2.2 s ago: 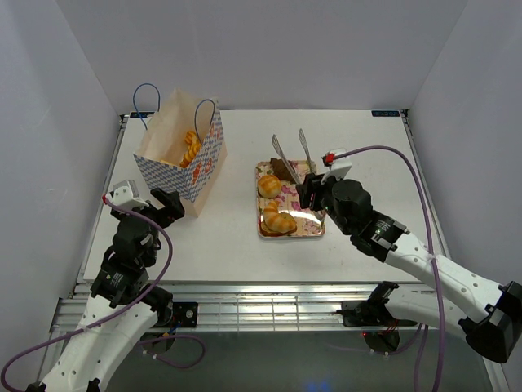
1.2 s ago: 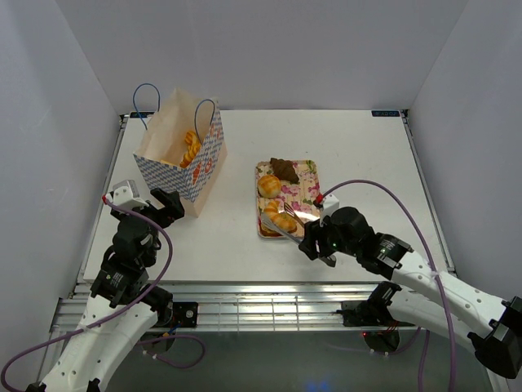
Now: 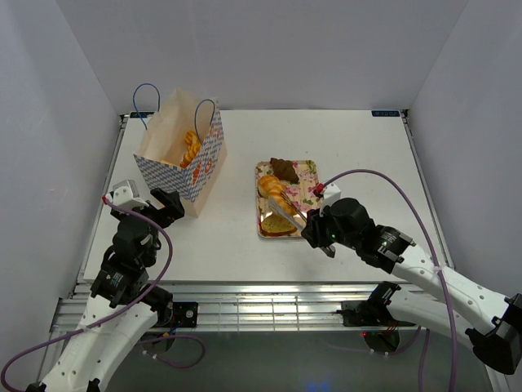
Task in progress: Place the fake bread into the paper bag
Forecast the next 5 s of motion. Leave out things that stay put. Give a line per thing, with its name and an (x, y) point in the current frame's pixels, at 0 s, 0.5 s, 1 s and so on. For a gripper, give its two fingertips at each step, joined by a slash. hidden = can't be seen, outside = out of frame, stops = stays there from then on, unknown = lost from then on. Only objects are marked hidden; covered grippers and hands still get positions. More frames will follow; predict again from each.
metal tongs: (300, 223) (291, 185) (258, 131) (219, 103) (205, 97) (207, 95) (237, 101) (288, 127) (304, 162) (293, 175) (292, 179)
golden croissant: (281, 200) (273, 156) (236, 95) (195, 67) (182, 99) (180, 153) stops
robot's right gripper: (302, 232)/(311, 228) (293, 194)/(303, 190) (259, 147)/(269, 142) (223, 121)/(234, 114) (207, 118)/(220, 111) (205, 114)/(220, 105) (236, 113)/(254, 106) (291, 145)/(308, 144) (300, 171)/(316, 171) (290, 183)/(305, 182) (289, 187)/(303, 186)

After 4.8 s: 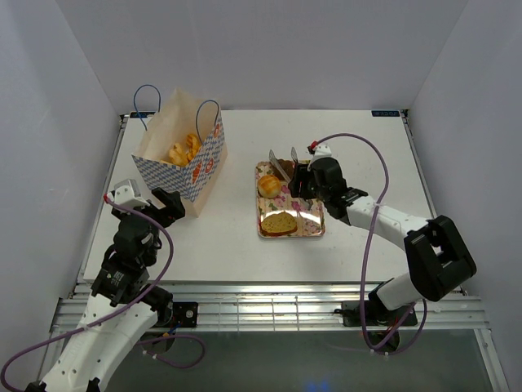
metal tongs: (293, 178) (291, 181) (291, 184) (291, 185) (290, 187) (290, 187) (293, 181) (296, 168) (293, 139) (289, 133) (299, 131)
dark brown croissant: (284, 170) (284, 170) (283, 170) (283, 170) (282, 170) (282, 170) (284, 165) (285, 157) (287, 143) (293, 125) (292, 126)
robot's right gripper: (289, 185)/(304, 184) (289, 188)/(302, 187) (288, 192)/(301, 191) (287, 197)/(299, 196) (287, 199)/(298, 198) (288, 199)/(297, 198) (291, 192)/(300, 191) (296, 182)/(305, 181) (292, 142)/(298, 141) (286, 151)/(297, 149) (302, 145)/(312, 144)

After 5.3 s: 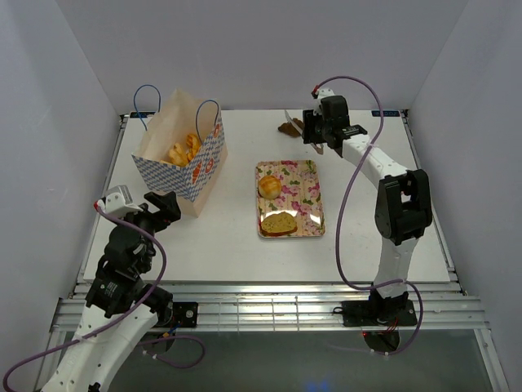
metal tongs: (306, 131) (306, 131) (312, 135) (312, 135) (309, 134) (308, 135) (298, 137) (284, 133) (263, 112) (227, 100) (214, 107)
dark brown croissant: (292, 127) (292, 127) (294, 127) (294, 127) (293, 127) (292, 126) (278, 126) (257, 116) (230, 90) (190, 81) (183, 124)
robot's right gripper: (303, 135)/(316, 134) (304, 137)/(318, 133) (311, 145)/(326, 139) (311, 144)/(324, 137) (309, 142)/(320, 137) (310, 144)/(318, 140) (305, 139)/(314, 135) (294, 142)/(303, 136) (274, 124)/(283, 117) (233, 113)/(240, 105) (221, 124)/(230, 115)

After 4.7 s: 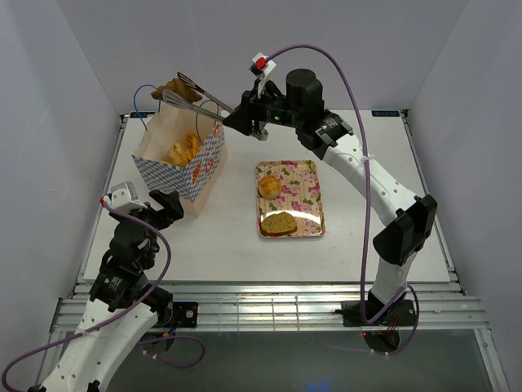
metal tongs: (214, 107) (213, 108) (214, 96) (257, 126) (303, 163) (336, 192) (338, 202) stops
dark brown croissant: (177, 91) (188, 152) stops
robot's right gripper: (223, 120)/(230, 113) (220, 123)/(230, 113) (221, 110)/(230, 102) (266, 121)/(277, 115) (314, 164)/(327, 163) (336, 198)/(348, 200) (334, 207)/(346, 210) (328, 208)/(346, 213) (328, 206)/(347, 211) (329, 188)/(354, 193) (335, 185)/(359, 186)

